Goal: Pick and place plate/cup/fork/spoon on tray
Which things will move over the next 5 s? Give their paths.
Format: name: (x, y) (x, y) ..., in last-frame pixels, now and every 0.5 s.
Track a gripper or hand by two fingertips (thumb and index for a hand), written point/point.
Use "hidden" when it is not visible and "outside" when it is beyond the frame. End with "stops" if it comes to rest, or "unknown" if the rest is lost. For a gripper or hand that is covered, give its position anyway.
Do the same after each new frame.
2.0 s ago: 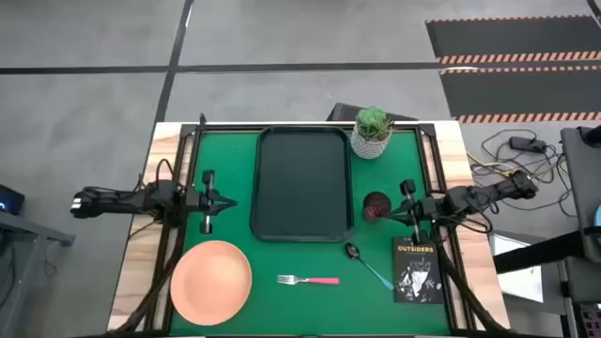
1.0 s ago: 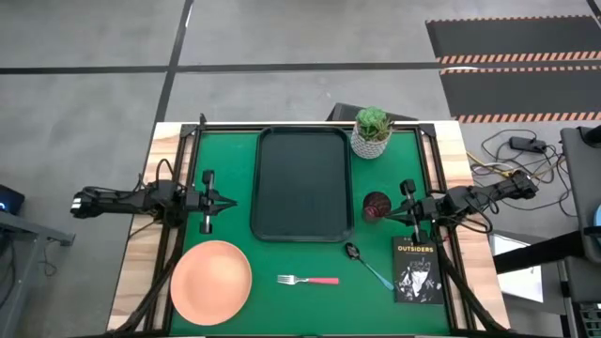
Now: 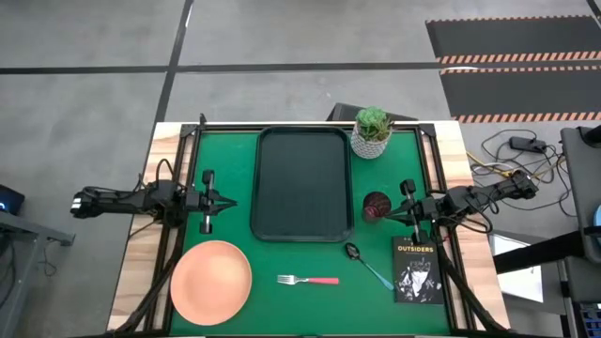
robot's left gripper: (238, 204)/(238, 204) (238, 204)/(238, 204) (238, 204)/(238, 204) (232, 197)/(232, 197) (225, 186)/(225, 186) (267, 210)/(267, 210) (269, 263)/(269, 263) (250, 273)/(250, 273) (248, 293)/(248, 293) (255, 295)/(255, 295) (244, 290)/(244, 290)
robot's right gripper: (387, 217)/(387, 217) (387, 217)/(386, 217) (387, 217)/(387, 217) (392, 200)/(392, 200) (415, 182)/(415, 182) stops

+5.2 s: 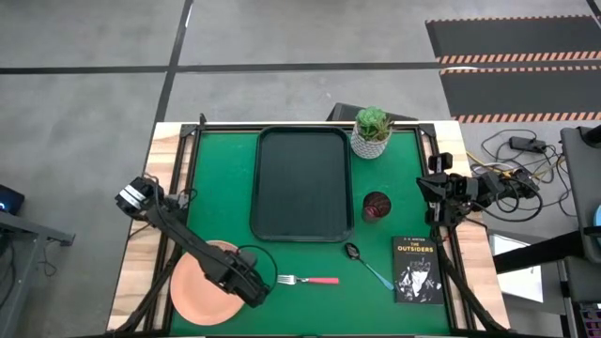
peach plate: (211, 283) (211, 283) (212, 280) (214, 270) (220, 266) (243, 260) (274, 216) (295, 189) stops
robot's left gripper: (245, 289)/(245, 290) (248, 288)/(252, 291) (248, 283)/(255, 286) (251, 288)/(251, 288) (247, 281)/(247, 282) (263, 280)/(263, 280) (283, 249)/(283, 249) (305, 216)/(305, 216) (303, 222)/(303, 222) (303, 223)/(304, 225) (299, 207)/(299, 212)

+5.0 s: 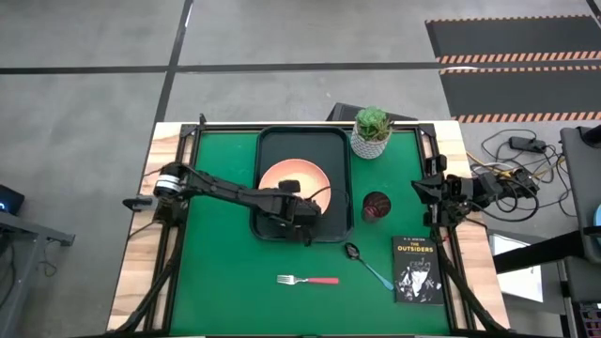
dark red cup: (376, 207) (376, 207) (376, 207) (376, 207) (376, 207) (376, 207) (376, 207) (376, 207) (376, 207) (374, 206) (357, 190)
robot's left gripper: (299, 207)/(299, 212) (302, 213)/(302, 213) (303, 222)/(303, 222) (300, 201)/(300, 201) (285, 194)/(285, 194) (271, 193)/(271, 193) (265, 187)/(265, 187) stops
robot's right gripper: (413, 183)/(413, 183) (406, 184)/(406, 184) (404, 185)/(404, 185) (390, 191)/(390, 191) (369, 197)/(369, 197) (392, 207)/(392, 207) (373, 190)/(373, 190) (367, 191)/(367, 184) (366, 196)/(366, 186) (367, 195)/(367, 194) (362, 178)/(362, 178)

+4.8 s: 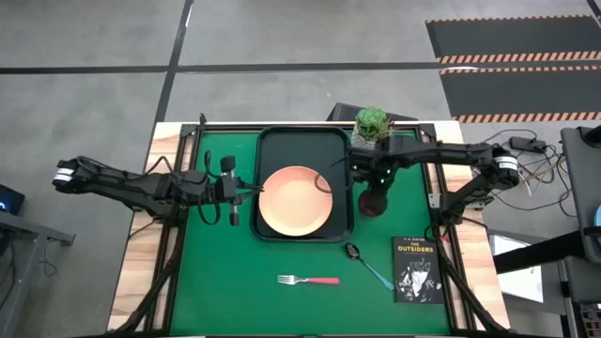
dark red cup: (372, 203) (334, 170) (301, 142) (302, 141) (302, 141) (302, 141) (302, 141) (294, 141) (281, 142) (272, 143) (269, 143)
robot's right gripper: (369, 191)/(369, 191) (335, 155)/(335, 155) (306, 126)/(306, 126) (308, 129)/(308, 129) (306, 125)/(308, 124) (316, 116)/(321, 113) (325, 137)/(325, 137) (306, 135)/(306, 135) (287, 133)/(287, 133) (284, 142)/(284, 142) (290, 148)/(290, 148)

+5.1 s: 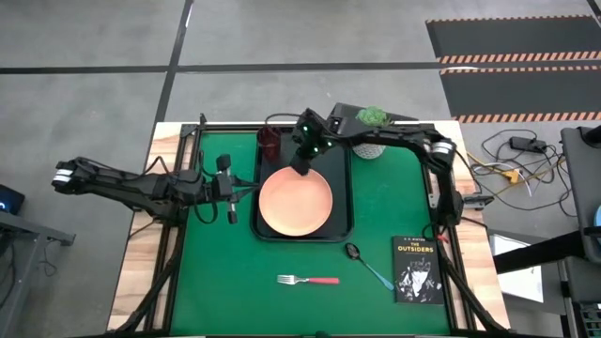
spoon with blue handle: (367, 265) (367, 265) (367, 265) (367, 265) (367, 265) (367, 265) (367, 265) (367, 265) (361, 249) (354, 229) (347, 209)
robot's left gripper: (259, 184)/(260, 184) (267, 191)/(267, 191) (276, 199)/(276, 199) (280, 203)/(280, 203) (278, 201)/(279, 201) (278, 198)/(278, 198) stops
robot's right gripper: (292, 153)/(292, 153) (304, 197)/(304, 197) (313, 219)/(313, 219) (316, 217)/(316, 217) (323, 241)/(322, 234) (352, 268)/(355, 262) (361, 272)/(366, 264) (358, 271)/(360, 265) (360, 265)/(360, 265) (359, 248)/(359, 248) (338, 207)/(338, 207)

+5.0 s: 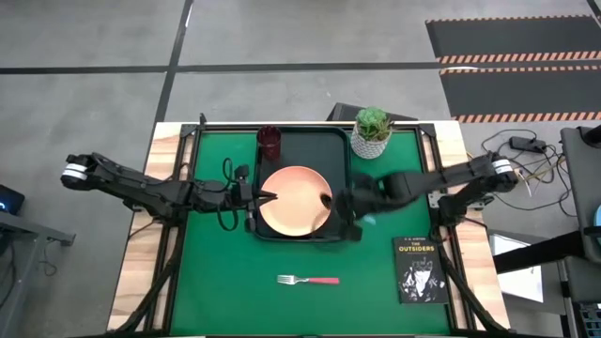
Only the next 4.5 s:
spoon with blue handle: (347, 209) (327, 169) (312, 137) stops
human hand: outside outside (339, 334)/(341, 325) (337, 329)/(338, 315) (335, 323)/(335, 306) (333, 320)/(333, 300) outside outside outside outside
robot's left gripper: (276, 195)/(276, 195) (272, 187)/(272, 188) (271, 185)/(271, 185) (271, 184)/(271, 184) (271, 184)/(271, 184) (271, 184)/(271, 184) (273, 219)/(273, 219) (275, 244)/(275, 244) stops
robot's right gripper: (338, 207)/(338, 207) (314, 141)/(314, 141) (303, 134)/(303, 134) (303, 138)/(303, 138) (302, 137)/(302, 137) (304, 136)/(304, 130) (301, 147)/(302, 140) (299, 197)/(299, 189) (315, 256)/(314, 247) (313, 280)/(311, 271)

